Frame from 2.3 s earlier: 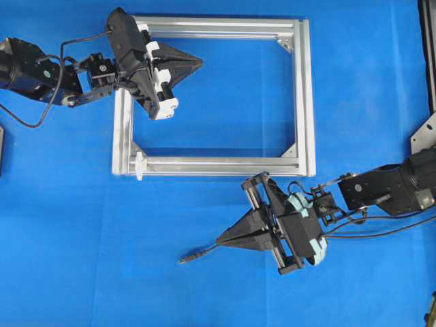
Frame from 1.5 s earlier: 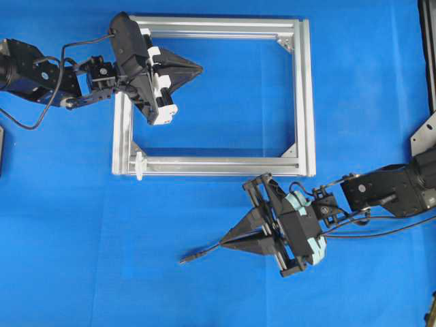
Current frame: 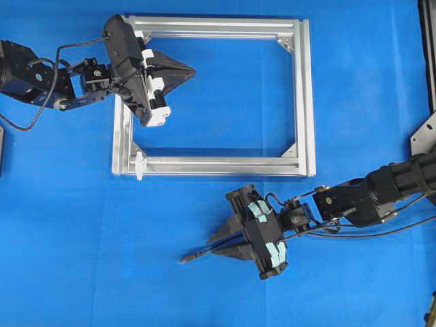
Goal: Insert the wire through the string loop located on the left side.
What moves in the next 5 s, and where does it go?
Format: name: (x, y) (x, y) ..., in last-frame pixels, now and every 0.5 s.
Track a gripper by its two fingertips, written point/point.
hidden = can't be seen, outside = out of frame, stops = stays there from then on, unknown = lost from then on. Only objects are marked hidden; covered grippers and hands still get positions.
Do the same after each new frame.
black wire with plug: (308, 234) (306, 233) (305, 232) (305, 232) (306, 231) (306, 231) (304, 223) (300, 192) (296, 186) (292, 186) (288, 187)
robot's right gripper: (214, 257)/(210, 245) (211, 248)/(211, 247) (211, 246)/(211, 245) (213, 244)/(213, 243) (213, 244)/(213, 244) (213, 245)/(213, 244) (213, 242)/(213, 241) (200, 175)/(200, 174) (200, 160)/(200, 160) (179, 163)/(179, 163) (178, 163)/(178, 163)

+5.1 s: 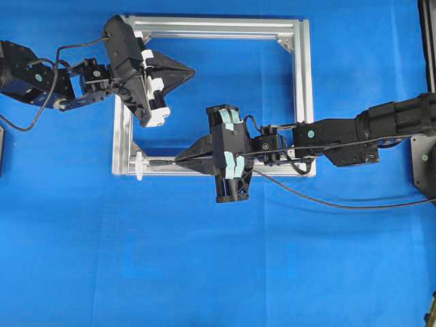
black wire with plug: (287, 187) (287, 187) (287, 187) (286, 187) (279, 188) (272, 189) stops
robot's left gripper: (194, 71)/(195, 74) (194, 71)/(195, 74) (194, 71)/(195, 74) (194, 71)/(195, 74) (194, 71)/(195, 74) (194, 71)/(195, 74) (188, 73)/(189, 76) (142, 80)/(143, 83) (106, 83)/(107, 86) (109, 106)/(109, 109) (107, 158)/(107, 162)
robot's right gripper: (178, 163)/(178, 163) (178, 163)/(178, 163) (178, 164)/(178, 163) (178, 164)/(178, 163) (160, 168)/(160, 168) (142, 169)/(142, 168) stops

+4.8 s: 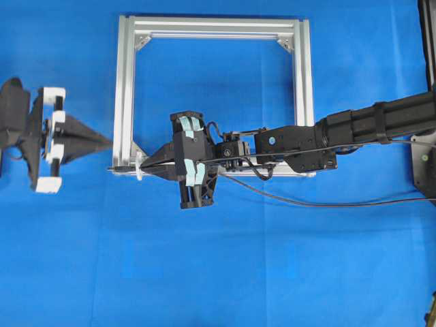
black wire with plug: (271, 189) (271, 189) (271, 189) (271, 189) (271, 189) (271, 189) (271, 189) (271, 190) (271, 191) (264, 194) (252, 195)
robot's left gripper: (109, 143)/(109, 146) (107, 159)/(107, 162) (112, 139)/(106, 184) (120, 143)/(115, 188) (132, 149)/(127, 192) (132, 149)/(128, 192) (131, 162)/(129, 179) (131, 167)/(130, 173) (131, 167)/(130, 174) (119, 166)/(119, 172) (90, 172)/(88, 179)
robot's right gripper: (142, 169)/(142, 168) (142, 168)/(142, 168) (142, 169)/(142, 168) (142, 168)/(142, 168) (142, 168)/(142, 168) (142, 168)/(142, 168) (142, 168)/(142, 168) (143, 168)/(143, 168) (145, 186)/(145, 151) (163, 187)/(162, 145) (168, 187)/(168, 144)

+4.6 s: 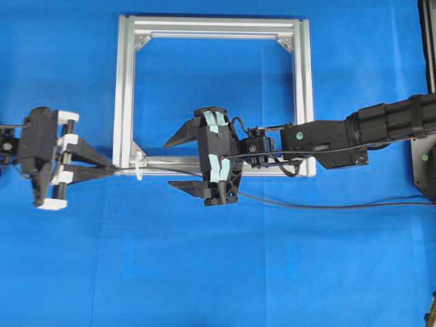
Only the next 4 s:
black wire with plug: (262, 194) (249, 196) (242, 194) (242, 193) (250, 191) stops
robot's left gripper: (112, 167)/(111, 174) (85, 171)/(83, 178) (65, 170)/(63, 177) (67, 169)/(65, 177) (72, 148)/(64, 187) (71, 142)/(61, 183) (66, 124)/(59, 167) stops
robot's right gripper: (166, 187)/(166, 145) (168, 186)/(168, 144) (168, 189)/(168, 146) (168, 188)/(168, 146) (168, 189)/(168, 146) (165, 183)/(165, 138) (163, 178)/(164, 130) stops

